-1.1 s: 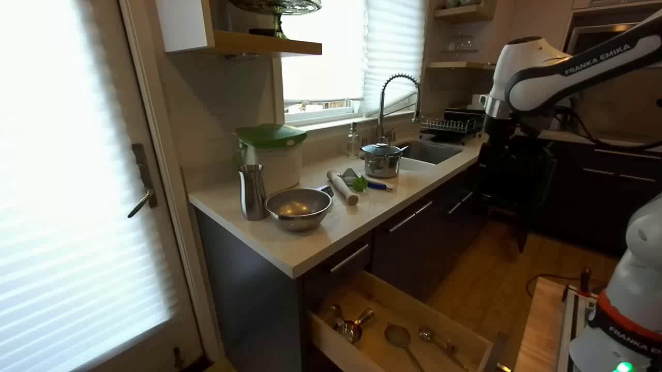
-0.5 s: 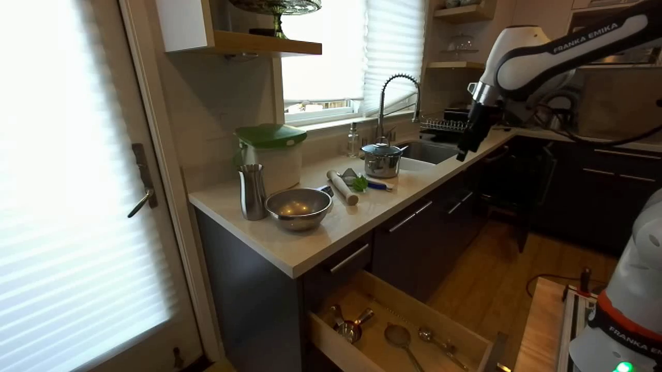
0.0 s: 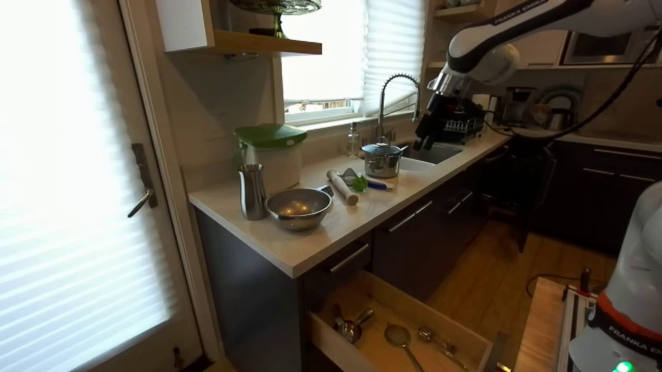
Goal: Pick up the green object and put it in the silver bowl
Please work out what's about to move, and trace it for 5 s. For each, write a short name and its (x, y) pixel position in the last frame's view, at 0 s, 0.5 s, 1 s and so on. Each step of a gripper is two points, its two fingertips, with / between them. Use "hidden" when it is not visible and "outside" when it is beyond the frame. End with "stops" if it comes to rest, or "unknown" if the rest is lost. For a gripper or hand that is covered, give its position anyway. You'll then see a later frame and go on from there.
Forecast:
small green object: (359, 184) (359, 184) (359, 184) (359, 184) (359, 184) (359, 184) (359, 184) (359, 184) (355, 179) (338, 162) (329, 173)
gripper: (427, 150)/(417, 151) (415, 157)/(404, 156) (393, 160)/(379, 163) (381, 167)/(366, 171) (373, 169)/(357, 173) (368, 175)/(358, 177) (368, 176)/(358, 178) (365, 180)/(358, 181) (361, 176)/(356, 177) (344, 159)/(339, 159) (327, 163)/(325, 162)

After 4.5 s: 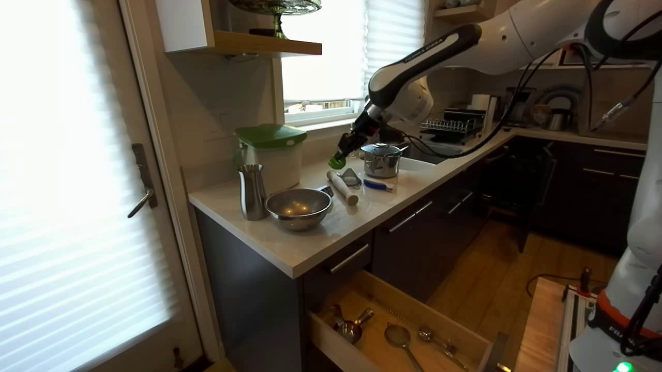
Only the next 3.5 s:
small green object: (337, 161) (329, 174) (321, 186) (310, 191) (300, 199) (302, 209) stops
gripper: (342, 158)/(338, 158) (326, 165)/(325, 164) (324, 182)/(324, 181) (313, 188)/(312, 188) (302, 195)/(301, 195) (306, 199)/(301, 199) (314, 166)/(308, 167) (357, 167)/(357, 170)

